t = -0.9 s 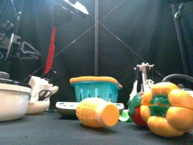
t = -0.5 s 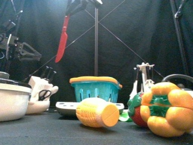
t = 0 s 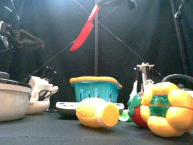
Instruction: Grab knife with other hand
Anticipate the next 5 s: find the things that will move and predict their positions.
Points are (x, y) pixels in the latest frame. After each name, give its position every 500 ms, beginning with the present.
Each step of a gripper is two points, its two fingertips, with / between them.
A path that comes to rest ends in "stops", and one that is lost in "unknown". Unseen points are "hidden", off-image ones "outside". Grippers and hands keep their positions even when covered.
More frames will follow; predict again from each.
red plastic knife: (87, 29) (107, 48) (105, 41) (104, 33) (103, 32) (98, 32) (97, 35) (97, 40) (96, 47) (95, 55) (97, 59)
left gripper: (44, 43)/(43, 48) (47, 35)/(49, 40) (66, 41)/(65, 46) (85, 47)/(81, 53) (89, 51)/(86, 54) (78, 47)/(76, 50) (70, 37)/(67, 40) (66, 34)/(63, 37) (66, 44)/(63, 47) (66, 55)/(64, 58) (69, 58)/(66, 61)
right gripper: (97, 5)/(100, 6) (118, 25)/(120, 27) (119, 15)/(121, 18) (120, 6)/(122, 8) (119, 5)/(121, 7) (121, 11)/(122, 14) (126, 32)/(128, 32) (130, 49)/(132, 46) (129, 53)/(132, 50) (128, 57)/(131, 55) (129, 64)/(132, 61)

